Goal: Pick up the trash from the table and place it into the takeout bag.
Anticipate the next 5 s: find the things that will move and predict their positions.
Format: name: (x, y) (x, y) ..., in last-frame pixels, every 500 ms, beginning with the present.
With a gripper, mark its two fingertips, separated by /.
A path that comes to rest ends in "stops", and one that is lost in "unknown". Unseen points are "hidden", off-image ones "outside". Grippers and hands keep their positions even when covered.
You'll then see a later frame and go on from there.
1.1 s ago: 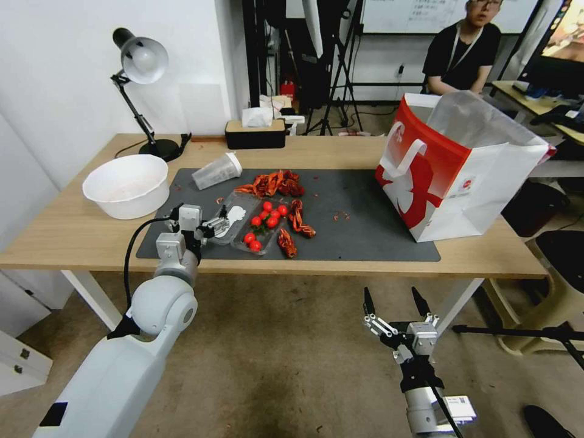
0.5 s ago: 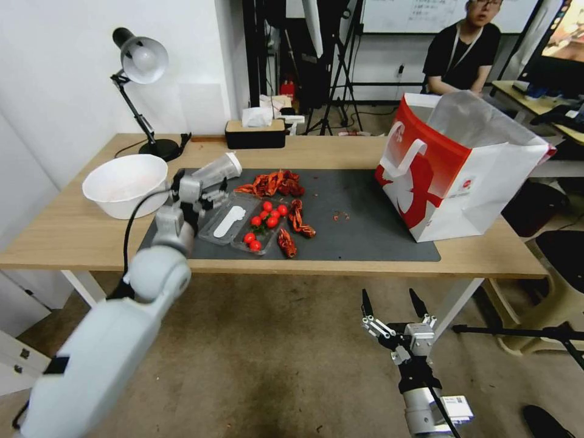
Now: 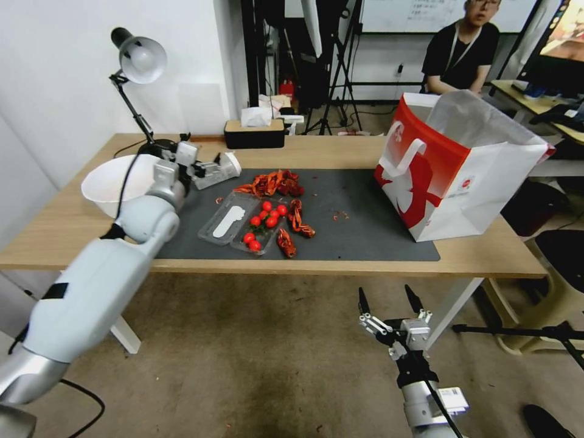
clear plastic cup with white lid: (218, 171) (218, 171) (218, 171) (219, 171) (224, 165) (258, 135) (338, 97) (414, 83) (459, 74) (476, 84) (474, 98)
robot's left gripper: (182, 141)/(219, 153) (207, 146)/(235, 164) (211, 148)/(235, 169) (209, 159)/(231, 179) (210, 170)/(223, 180) (246, 136)/(251, 139) (347, 99)/(348, 99) (403, 100)/(404, 100) (465, 80)/(465, 81) (469, 102)/(469, 102) (467, 106)/(480, 112)

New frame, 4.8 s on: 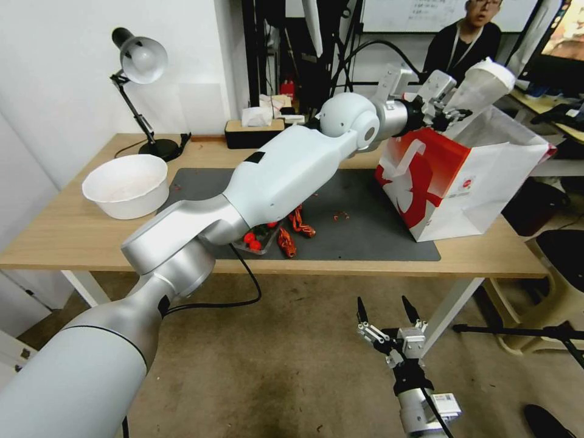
robot's left gripper: (469, 109)/(473, 111) (454, 98)/(480, 110) (342, 86)/(380, 101) (242, 115)/(283, 124) (184, 172)/(226, 174) (150, 217)/(194, 218) (134, 256)/(179, 253) (140, 272)/(184, 268) (153, 265)/(196, 267) stops
robot's right gripper: (404, 296)/(361, 297) (403, 296)/(360, 297) (403, 295)/(360, 297) (399, 295)/(356, 296) (396, 294)/(353, 295) (398, 291)/(355, 294) (401, 288)/(358, 292) (403, 284)/(360, 288) (406, 281)/(362, 283) stops

